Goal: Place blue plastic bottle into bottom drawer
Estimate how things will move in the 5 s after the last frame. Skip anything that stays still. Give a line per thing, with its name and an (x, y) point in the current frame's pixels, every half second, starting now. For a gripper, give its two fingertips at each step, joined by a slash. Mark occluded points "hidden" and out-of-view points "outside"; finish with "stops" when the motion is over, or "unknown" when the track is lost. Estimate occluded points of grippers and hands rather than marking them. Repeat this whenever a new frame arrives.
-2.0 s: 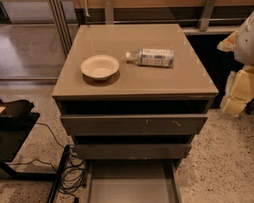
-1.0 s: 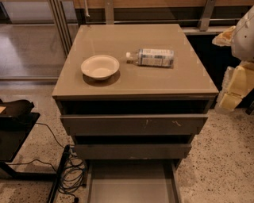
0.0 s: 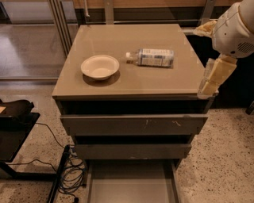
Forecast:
robot gripper with yellow fingers: (194, 32)/(202, 97) (187, 25)/(197, 87) (177, 19)/(190, 75) (174, 17)/(186, 68) (177, 18)/(185, 64) (167, 19)/(177, 63) (154, 21)/(166, 65) (152, 28)/(162, 68) (149, 34)/(158, 71) (149, 40)/(156, 74) (153, 43)/(157, 76)

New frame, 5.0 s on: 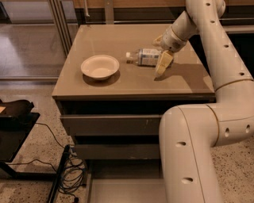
clear plastic bottle with blue label: (152, 57) (151, 58) (151, 58) (151, 58) (152, 56) (154, 54) (160, 44) (174, 27) (201, 6) (209, 1) (204, 0)
robot gripper with yellow fingers: (153, 43)/(157, 76) (151, 47)/(152, 72) (151, 49)/(150, 69) (151, 49)/(150, 67) (152, 48)/(151, 65) (153, 45)/(153, 63) (158, 35)/(159, 54) (170, 18)/(171, 40) (190, 0)/(194, 20) outside outside

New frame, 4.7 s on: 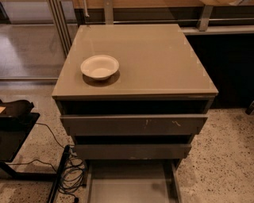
clear plastic bottle with blue label: (212, 0) (200, 0) (184, 17) (176, 37) (179, 40) (168, 79) (160, 122) (155, 154) (155, 162) (155, 160) (157, 165)
robot gripper with yellow fingers: outside (177, 0)/(179, 4) (176, 8)/(172, 31) (179, 20)/(168, 62) (182, 23)/(170, 65) (171, 64)/(163, 101) (163, 108)/(158, 141) (157, 142)/(154, 170) (156, 150)/(154, 178) (157, 150)/(154, 174) (159, 156)/(155, 177)

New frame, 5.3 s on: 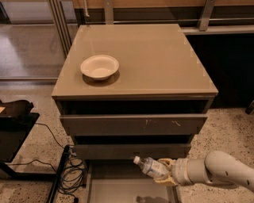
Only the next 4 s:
clear plastic bottle with blue label: (156, 169) (156, 170) (156, 174) (154, 179) (149, 183) (144, 186) (141, 189) stops
robot gripper with yellow fingers: (158, 161)/(154, 180) (158, 162)/(154, 181) (157, 168)/(153, 185) (156, 173)/(152, 189) (151, 176)/(147, 192) (147, 180)/(143, 195) (144, 183)/(140, 197) stops

